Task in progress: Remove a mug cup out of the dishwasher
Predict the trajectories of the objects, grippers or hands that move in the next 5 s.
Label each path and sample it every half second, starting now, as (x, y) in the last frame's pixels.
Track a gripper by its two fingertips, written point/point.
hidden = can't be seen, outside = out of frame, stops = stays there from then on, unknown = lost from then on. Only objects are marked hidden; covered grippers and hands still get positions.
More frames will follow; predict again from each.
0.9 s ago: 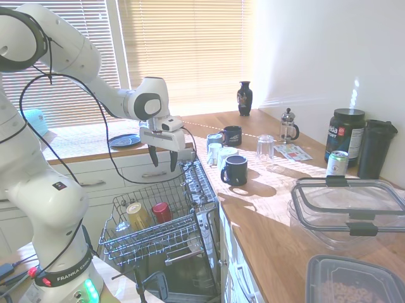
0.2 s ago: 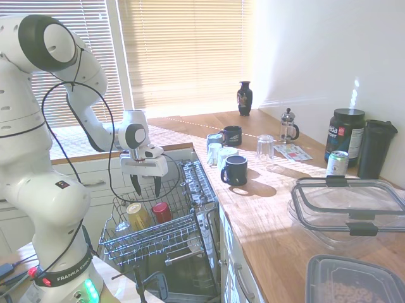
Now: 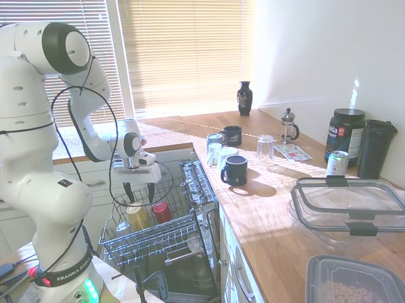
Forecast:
gripper: (152, 200)/(135, 200) (141, 210)/(124, 212) (139, 213)/(122, 216) (143, 218)/(126, 222) (146, 218)/(130, 222) (147, 219)/(131, 224) (147, 220)/(132, 224) (145, 222)/(134, 225) (142, 226)/(137, 227) (139, 226)/(137, 226) (133, 221)/(132, 221)

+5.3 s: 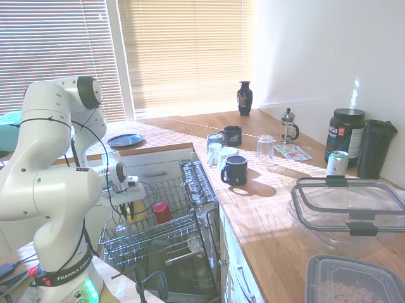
yellow mug: (135, 209) (135, 196) (134, 182) (138, 163) (139, 144) (148, 130) (168, 122) (183, 126) (197, 131) (202, 135) (204, 138)
gripper: (131, 217)/(130, 217) (129, 205)/(127, 205) (131, 191)/(129, 191) (137, 169)/(135, 169) (138, 149)/(136, 150) (149, 133)/(147, 133) (167, 129)/(165, 129) (181, 131)/(180, 132) (195, 137)/(194, 137) (202, 143)/(201, 143) (202, 143)/(201, 143)

